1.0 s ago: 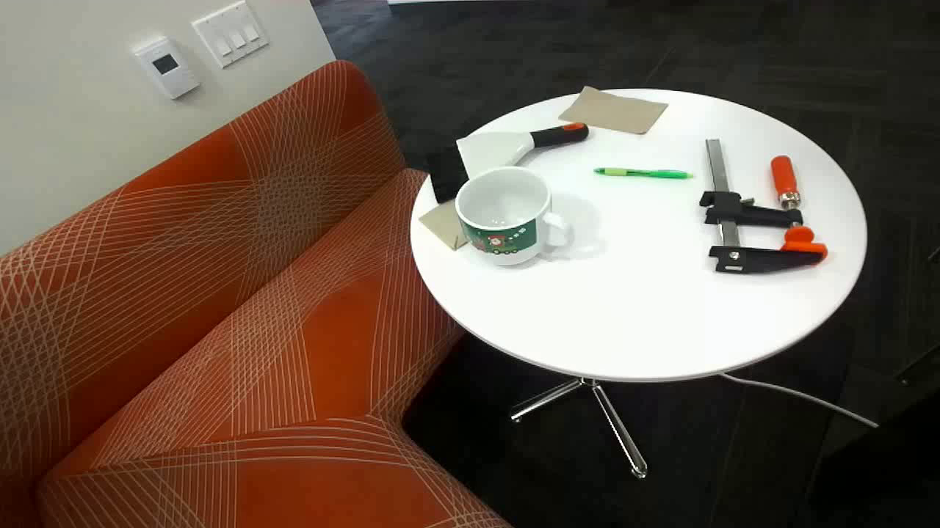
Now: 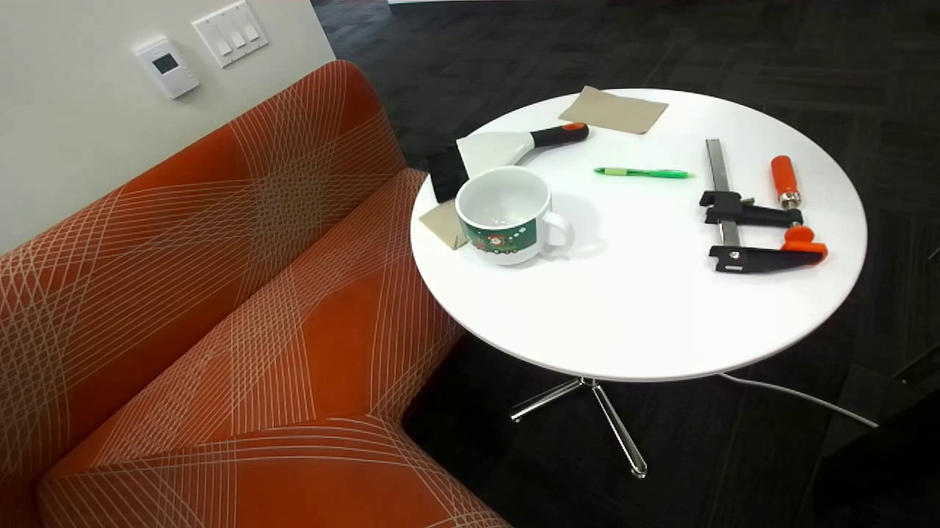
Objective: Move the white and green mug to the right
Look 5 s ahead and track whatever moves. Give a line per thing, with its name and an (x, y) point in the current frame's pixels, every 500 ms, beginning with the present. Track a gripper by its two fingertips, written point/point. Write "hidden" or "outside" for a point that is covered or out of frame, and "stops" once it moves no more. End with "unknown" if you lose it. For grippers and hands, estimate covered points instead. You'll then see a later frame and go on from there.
gripper: outside outside outside outside outside outside/(575, 23) (570, 56)/(525, 95) (553, 107)/(512, 146) (560, 137)/(521, 177) (560, 141)/(522, 181) (557, 144)/(520, 185)

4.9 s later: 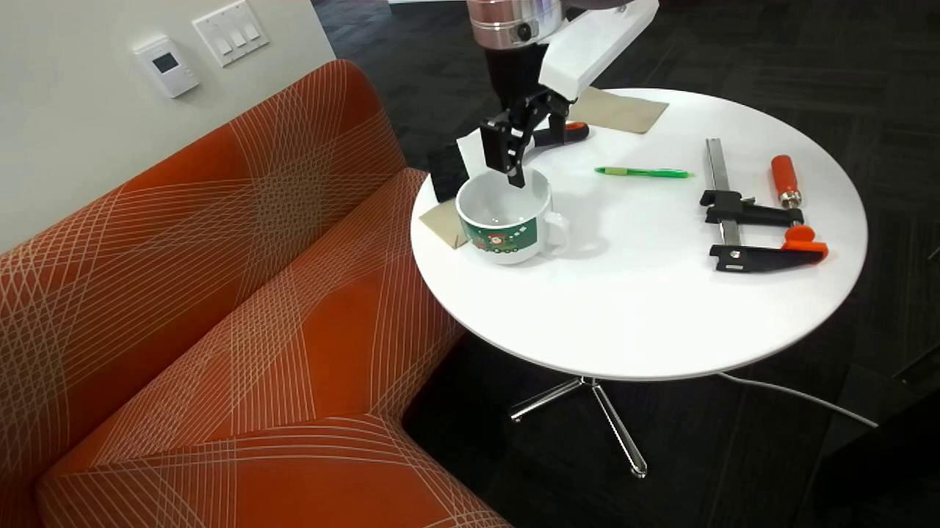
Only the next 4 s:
white and green mug: (508, 216) (508, 216) (517, 212) (550, 220) (591, 231) (629, 242) (638, 245) (647, 248) (655, 251)
gripper: (556, 144)/(519, 184) (566, 163)/(534, 200) (554, 183)/(543, 196) (546, 186)/(542, 191) (572, 190)/(569, 195) (651, 210)/(647, 215) (673, 218)/(668, 224) (679, 175)/(656, 199) (692, 99)/(652, 139)

